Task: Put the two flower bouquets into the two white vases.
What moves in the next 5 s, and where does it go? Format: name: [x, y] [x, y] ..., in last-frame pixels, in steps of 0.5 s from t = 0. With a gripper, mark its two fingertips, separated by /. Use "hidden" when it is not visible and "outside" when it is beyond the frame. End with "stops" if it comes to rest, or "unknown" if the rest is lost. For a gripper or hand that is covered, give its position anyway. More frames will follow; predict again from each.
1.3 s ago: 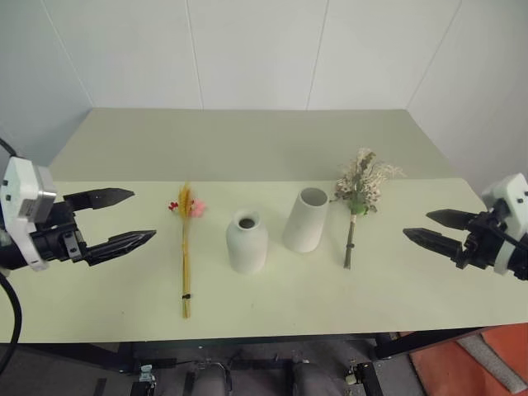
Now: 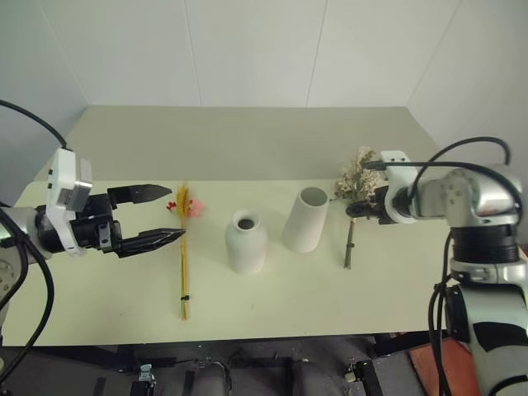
dried pink rose bouquet: [360, 196] [354, 194] [389, 116] [356, 71] [336, 91] [346, 121] [359, 125] stops
yellow wheat bouquet with pink flowers: [186, 238] [186, 238] [186, 238] [186, 238] [186, 238] [186, 238] [186, 238] [172, 228] [190, 78] [249, 62] [266, 103]
left gripper: [172, 191]/[186, 231] [174, 196]/[189, 237] [181, 188]/[194, 228] [183, 175]/[194, 212] [182, 172]/[193, 208] [173, 195]/[189, 223] [175, 237]/[191, 247] [167, 227]/[172, 231] [189, 112]/[194, 114] [249, 87]/[254, 89] [262, 134]/[266, 136]
right gripper: [363, 200]/[346, 212] [360, 209]/[351, 215] [377, 155]/[372, 158] [336, 125]/[330, 126] [318, 150]/[301, 154] [341, 180]/[314, 198] [363, 199]/[343, 236] [371, 210]/[359, 252] [368, 215]/[358, 255] [369, 216]/[358, 257] [374, 219]/[361, 258]

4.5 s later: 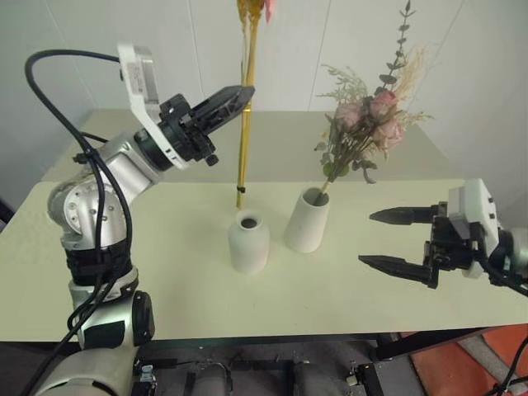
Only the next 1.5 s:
yellow wheat bouquet with pink flowers: [249, 62] [266, 103] [266, 135] [266, 161]
left gripper: [249, 87]/[254, 89] [262, 134]/[266, 136] [193, 171]/[205, 193] [140, 206]/[157, 243]
right gripper: [369, 216]/[358, 257] [374, 219]/[361, 258] [382, 226]/[369, 263] [395, 230]/[381, 263]

